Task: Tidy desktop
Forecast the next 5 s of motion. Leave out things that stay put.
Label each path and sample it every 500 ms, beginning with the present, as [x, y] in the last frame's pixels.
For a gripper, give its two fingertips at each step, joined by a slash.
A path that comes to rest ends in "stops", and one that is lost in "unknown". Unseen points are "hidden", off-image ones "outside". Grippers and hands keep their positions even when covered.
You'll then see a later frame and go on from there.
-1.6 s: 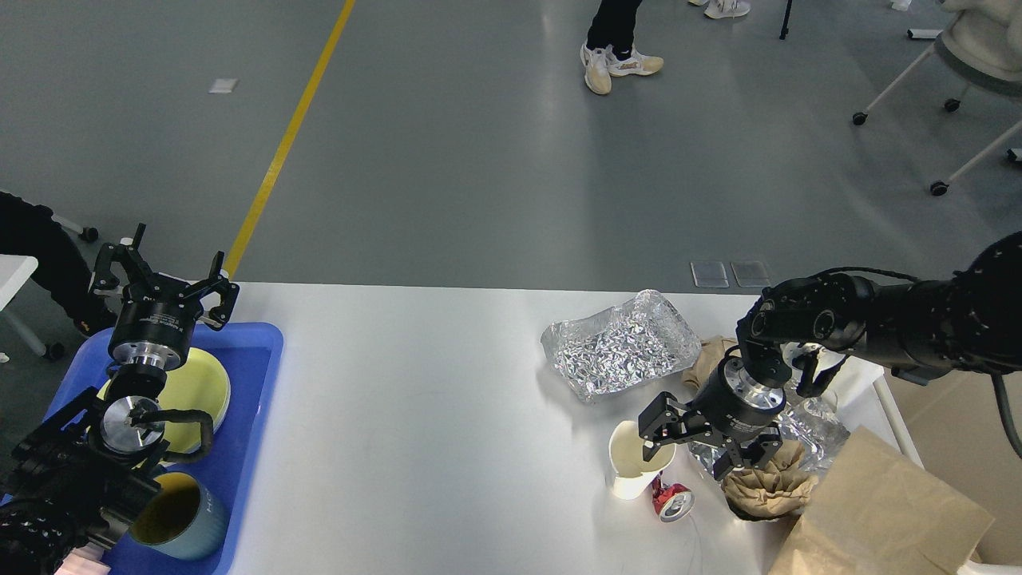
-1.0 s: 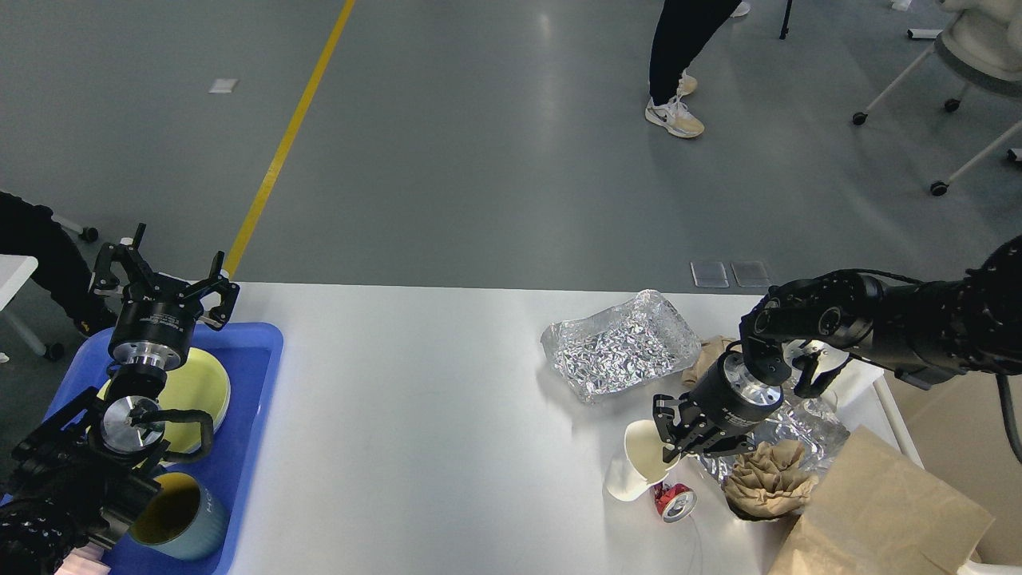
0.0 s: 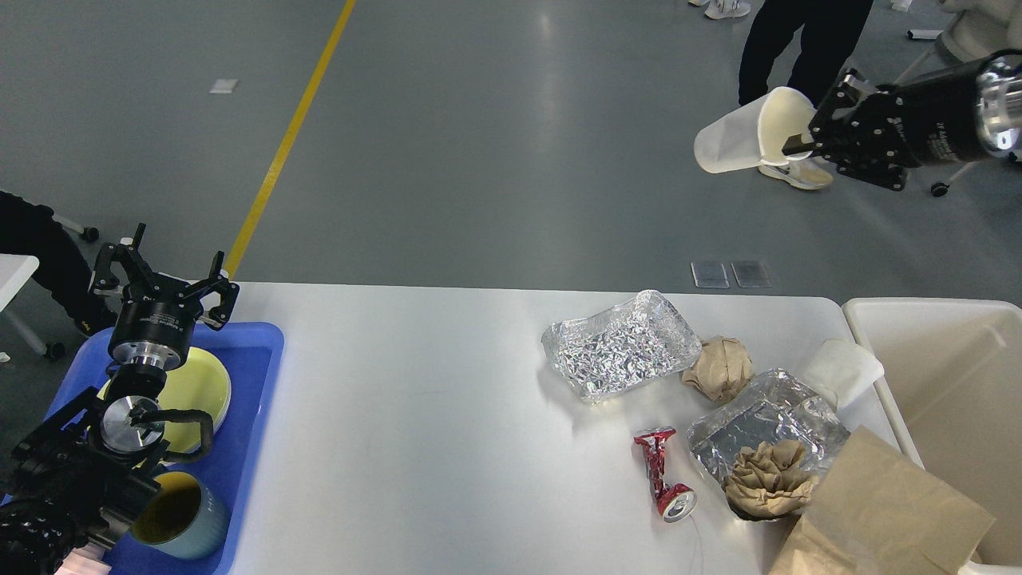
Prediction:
white paper cup: [754, 131] [924, 265] hidden hidden hidden hidden hidden hidden hidden hidden hidden
crinkled foil tray: [621, 347] [621, 347] [621, 347] [621, 347] [621, 347] [621, 347] [621, 347] [621, 347] [620, 348] [610, 347] [647, 287]
robot's right gripper: [792, 151]/[792, 151] [1020, 311]/[1020, 311] outside [864, 201]/[908, 248] [684, 224]/[748, 248] [648, 253]/[716, 272] [639, 337]/[689, 371] [628, 350]/[674, 385] [645, 381]/[659, 393] [646, 385]/[646, 385] [674, 294]/[674, 294]

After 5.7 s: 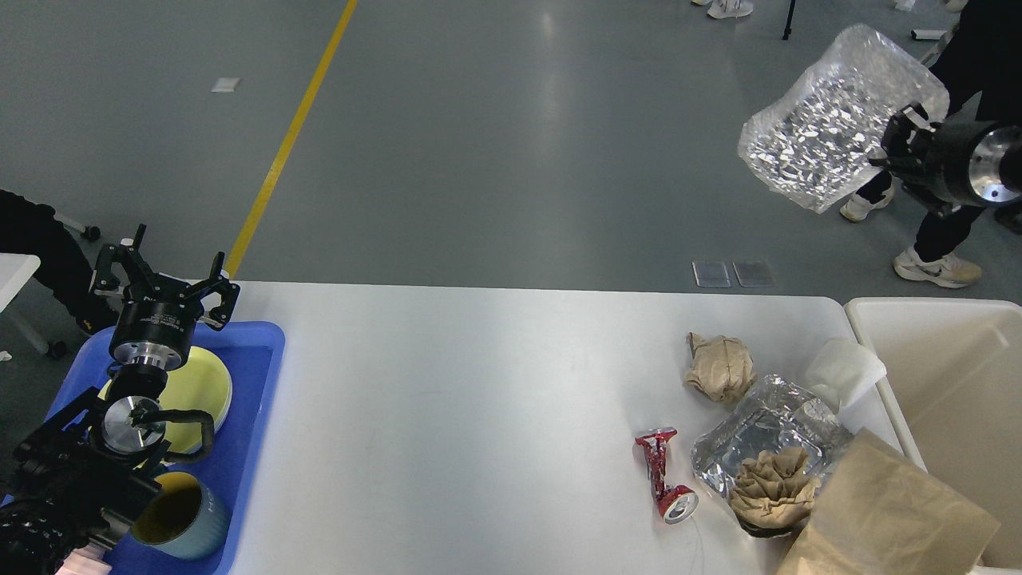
crinkled foil tray: [840, 118] [979, 343] [937, 479] [937, 479] [937, 479] [937, 479] hidden hidden hidden [937, 479] [937, 479]
flattened foil container: [770, 444] [770, 444] [770, 444] [770, 444] [770, 444] [770, 444] [770, 446] [768, 450] [786, 444] [828, 411] [846, 367]
crumpled brown paper wad: [773, 489] [773, 489] [773, 489] [773, 489] [773, 489] [773, 489] [773, 489] [773, 489] [792, 482] [842, 443] [869, 405]
robot's right gripper: [885, 164]/[885, 164] outside outside [797, 247]/[858, 282] [729, 263]/[802, 291] [718, 375]/[781, 402] [689, 406]/[748, 431] [724, 442]/[724, 442] [738, 445]/[738, 445] [782, 380]/[782, 380] [800, 322]/[800, 322]

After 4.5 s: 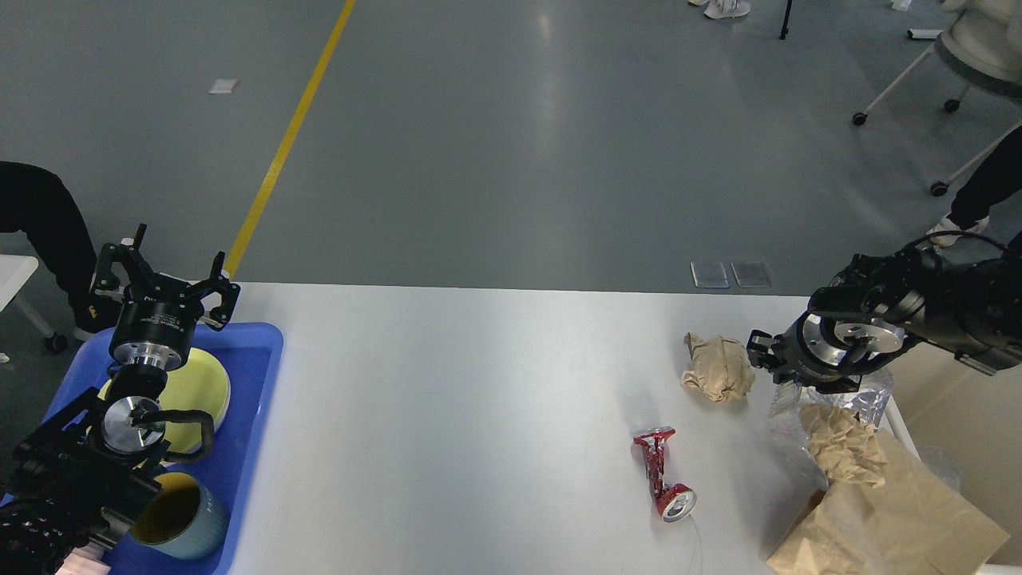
flattened foil container: [829, 410] [846, 366] [853, 317] [958, 341] [968, 422] [941, 444] [938, 443] [937, 442] [937, 442] hidden hidden
crumpled brown paper wad: [843, 442] [870, 404] [886, 344] [977, 354] hidden hidden hidden hidden hidden hidden hidden
robot's right gripper: [784, 377]/[784, 377] [800, 320]/[800, 320] [799, 267]/[799, 267] [927, 276]/[927, 276] [969, 327]/outside [877, 249]/[945, 285] [769, 226]/[847, 249] [783, 331]/[850, 355] [733, 346]/[791, 373] [715, 346]/[770, 372] [717, 354]/[757, 373]

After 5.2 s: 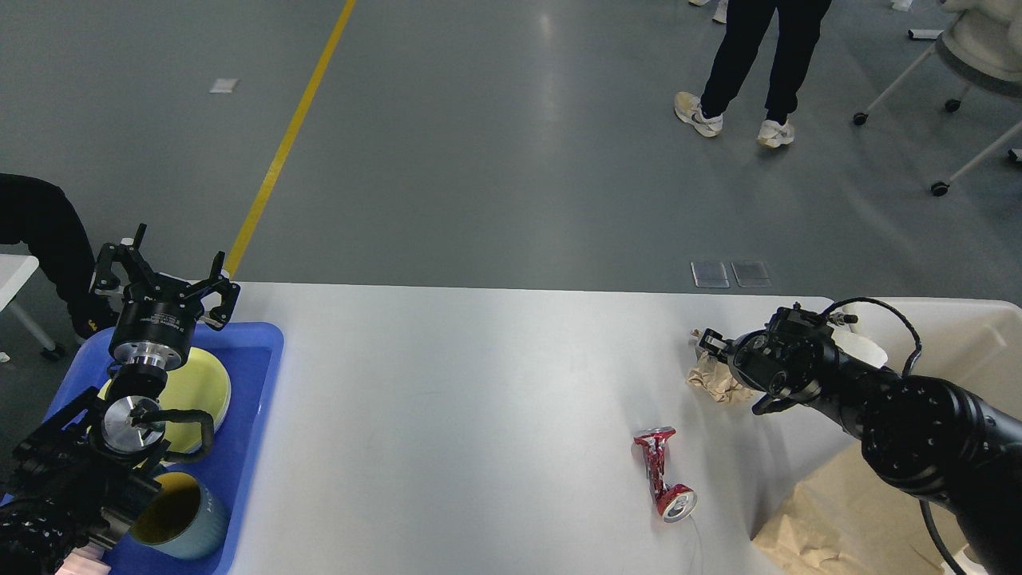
flattened foil container: hidden hidden [937, 442] [937, 442] [937, 442] [937, 442] [921, 425] stops
crumpled brown paper ball: [722, 371] [727, 360] [741, 301] [801, 211] [904, 258] [990, 391] hidden hidden hidden hidden hidden
robot's right gripper: [726, 356]/[751, 367] [721, 369]/[721, 369] [768, 278]/[768, 278] [791, 167]/[791, 167] [993, 281]/[993, 281] [1007, 347]/outside [980, 310]/outside [819, 293]/[884, 324] [755, 298]/[832, 315] [819, 300]/[890, 323] [867, 359]/[926, 398]

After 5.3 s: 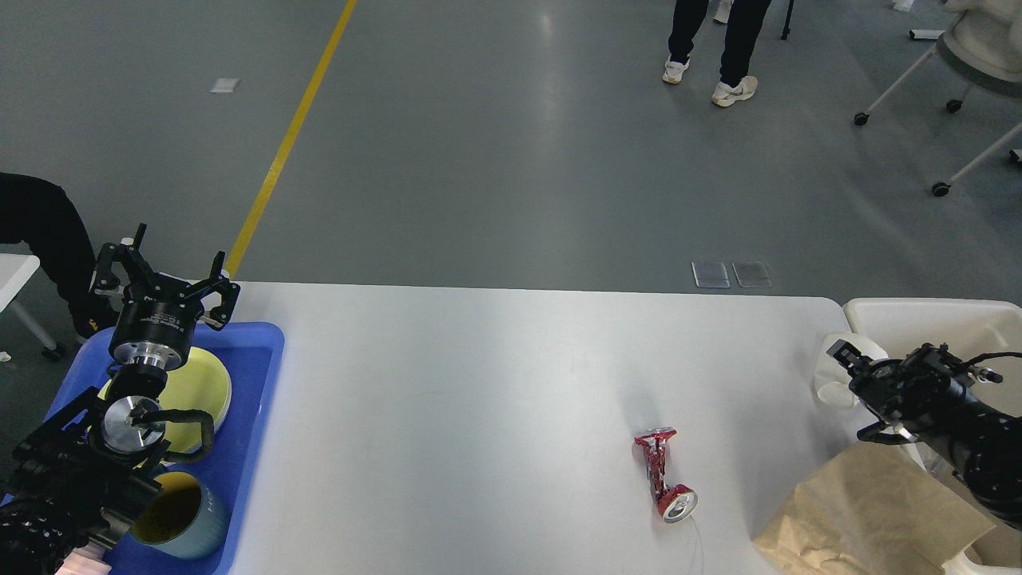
squashed white paper cup: [846, 369] [846, 369] [846, 372] [842, 371] [838, 370] [833, 317] [821, 195] [867, 250] [909, 382] hidden hidden
robot's right gripper: [852, 364]/[905, 406] [855, 373]/[889, 401] [845, 380]/[878, 408] [847, 390]/[862, 402] [852, 393]/[852, 393] [850, 342]/[850, 342] [849, 209]/[849, 209] [979, 241]/[979, 241] [1019, 368]/outside [964, 348]/outside [841, 304]/[915, 338]

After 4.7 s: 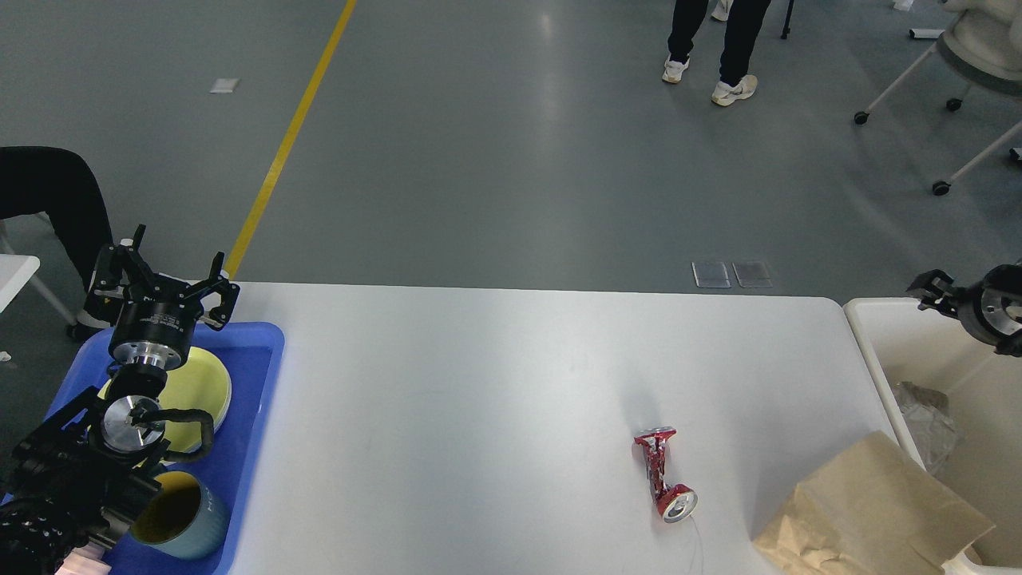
brown paper bag: [870, 514] [870, 514] [870, 514] [869, 515] [865, 517] [851, 485] [816, 385] [862, 161] [987, 308] [993, 484] [993, 498]
robot's right gripper: [924, 304]/[995, 343] [824, 309]/[906, 339] [903, 422]/[993, 467] [901, 507]/[981, 563] [882, 525]/outside [915, 535]/[915, 535] [875, 364]/[875, 364] [931, 150]/[931, 150] outside outside [892, 230]/[955, 267]

